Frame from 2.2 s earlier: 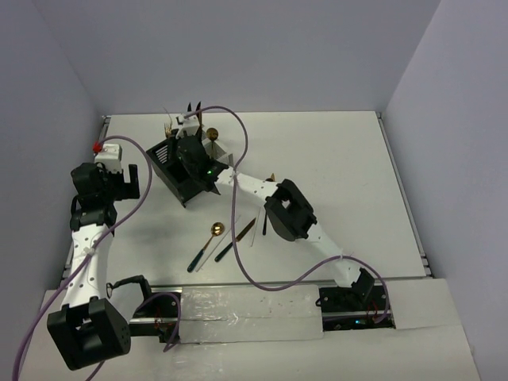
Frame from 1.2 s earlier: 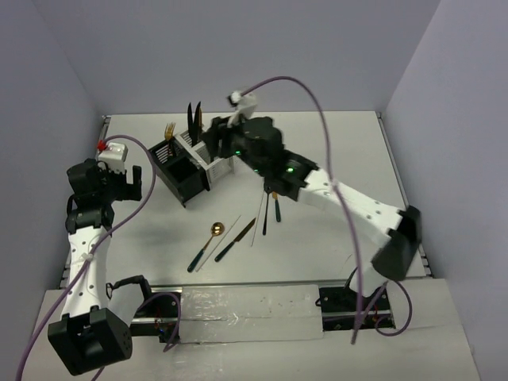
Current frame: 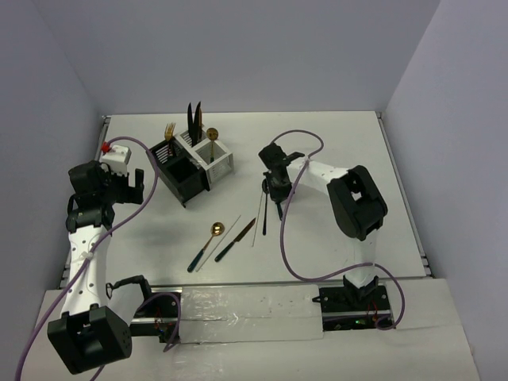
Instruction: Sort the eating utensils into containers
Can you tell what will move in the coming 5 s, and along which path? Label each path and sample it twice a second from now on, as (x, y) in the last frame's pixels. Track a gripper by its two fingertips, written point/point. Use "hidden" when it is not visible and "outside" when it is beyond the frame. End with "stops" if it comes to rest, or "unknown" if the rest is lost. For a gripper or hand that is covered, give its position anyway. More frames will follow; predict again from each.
gold knife with dark handle: (277, 196) (274, 150) (233, 98) (197, 111) (194, 122) (194, 129) stops
gold spoon with dark handle: (206, 247) (206, 247) (206, 247) (206, 247) (206, 247) (206, 247) (206, 247) (205, 246) (201, 245) (201, 236) (203, 196)
left gripper: (113, 167)/(140, 170) (113, 167)/(139, 169) (114, 171)/(140, 173) (113, 175)/(139, 175) (115, 173)/(140, 174) (141, 178)/(163, 184) (190, 205)/(205, 217) (200, 236)/(210, 243) (201, 240)/(205, 244) (201, 231)/(205, 235) (203, 193)/(207, 196)
right gripper: (275, 199)/(280, 198) (271, 151)/(277, 150) (228, 111)/(233, 110) (194, 120)/(199, 119) (191, 127)/(199, 124) (208, 129)/(225, 123) (251, 135)/(272, 129) (264, 157)/(281, 152) (266, 157)/(282, 152) (269, 159)/(285, 153) (275, 160)/(291, 154)

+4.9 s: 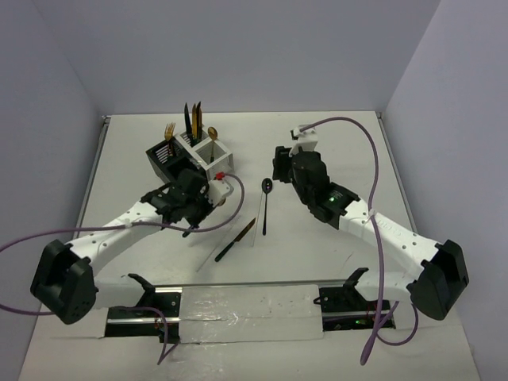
gold spoon with dark handle: (204, 217) (202, 143) (211, 128) (212, 143) stops
black spoon: (266, 206) (266, 206) (266, 206) (266, 206) (266, 206) (266, 206) (277, 203) (242, 133) (222, 126) (218, 144) (218, 144)
left gripper: (204, 212)/(208, 216) (199, 145)/(204, 147) (208, 134)/(213, 135) (206, 143)/(215, 145) (193, 136)/(207, 139) (171, 137)/(187, 140) (143, 149)/(159, 151) (132, 167)/(149, 168) (131, 173)/(147, 174) (133, 172)/(149, 174) (157, 171)/(172, 177)
right gripper: (274, 160)/(290, 155) (279, 159)/(296, 153) (283, 165)/(299, 160) (271, 180)/(287, 178) (261, 199)/(278, 197) (262, 201)/(271, 200) (274, 198)/(280, 197) (239, 134)/(244, 133) (219, 129)/(224, 129) (213, 141)/(228, 137) (252, 148)/(268, 140)

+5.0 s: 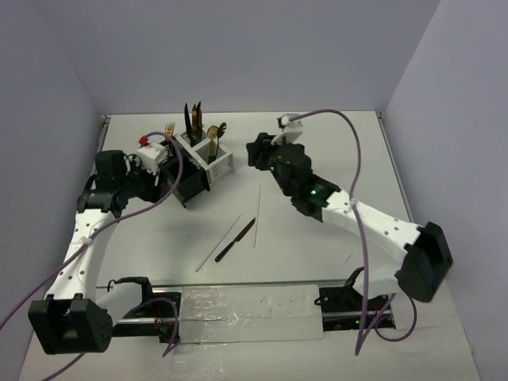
gold knife with dark handle: (236, 240) (236, 240) (236, 240) (238, 242) (239, 236) (228, 178) (181, 97) (187, 110) (193, 126) stops
white chopstick: (257, 216) (257, 216) (257, 216) (268, 219) (275, 221) stops
left gripper: (149, 165)/(164, 171) (235, 229)/(251, 238) (233, 233)/(246, 242) (237, 238)/(242, 244) (237, 233)/(240, 239) (221, 181)/(226, 185) (180, 111)/(184, 111) (184, 121)/(190, 121) (180, 131)/(193, 132) (148, 137)/(165, 138) (125, 154)/(146, 154)
right gripper: (248, 146)/(264, 137) (296, 173)/(312, 163) (302, 181)/(317, 170) (302, 181)/(317, 171) (301, 183)/(316, 175) (298, 199)/(315, 202) (296, 195)/(313, 198) (295, 195)/(312, 198) (288, 201)/(305, 203) (276, 209)/(291, 209) (270, 215)/(280, 213)

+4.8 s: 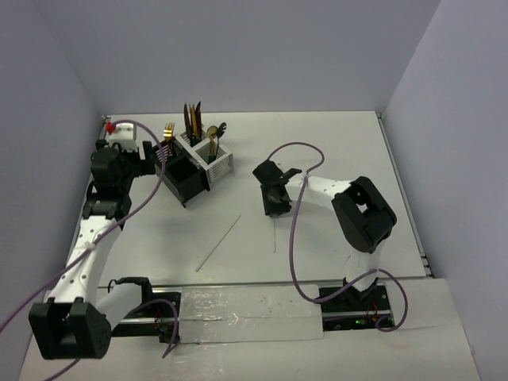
white chopstick: (275, 221) (276, 214) (241, 163) (188, 141) (183, 152) (185, 161) (185, 161) (185, 161) hidden hidden (185, 161)
white chopstick: (218, 243) (218, 243) (218, 243) (218, 243) (218, 243) (218, 243) (218, 243) (215, 229) (209, 197) (197, 159) (181, 134)
left gripper: (127, 141)/(148, 142) (121, 172)/(143, 173) (110, 175)/(132, 175) (108, 175)/(129, 175) (113, 171)/(134, 172) (146, 181)/(165, 185) (213, 228)/(227, 236) (215, 224)/(219, 227) (208, 194)/(212, 197) (195, 158)/(200, 160) (177, 132)/(183, 133)
right gripper: (268, 214)/(282, 213) (273, 208)/(277, 207) (240, 159)/(244, 157) (187, 139)/(191, 137) (192, 152)/(201, 148) (235, 163)/(251, 158) (298, 179)/(319, 177) (313, 183)/(335, 182) (318, 181)/(339, 181) (319, 178)/(341, 179) (316, 175)/(339, 175)

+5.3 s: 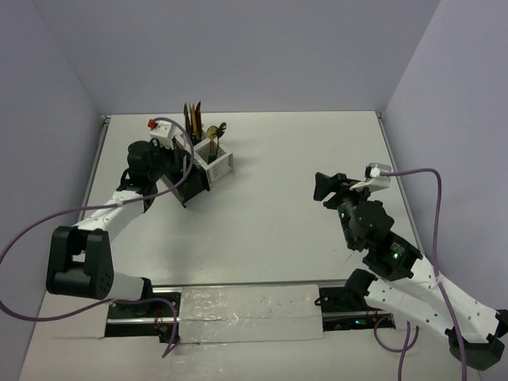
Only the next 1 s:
left gripper: (179, 151)/(185, 152) (138, 149)/(170, 158) (96, 167)/(149, 181)
right gripper: (317, 175)/(340, 175) (315, 187)/(337, 189) (309, 205)/(327, 210)

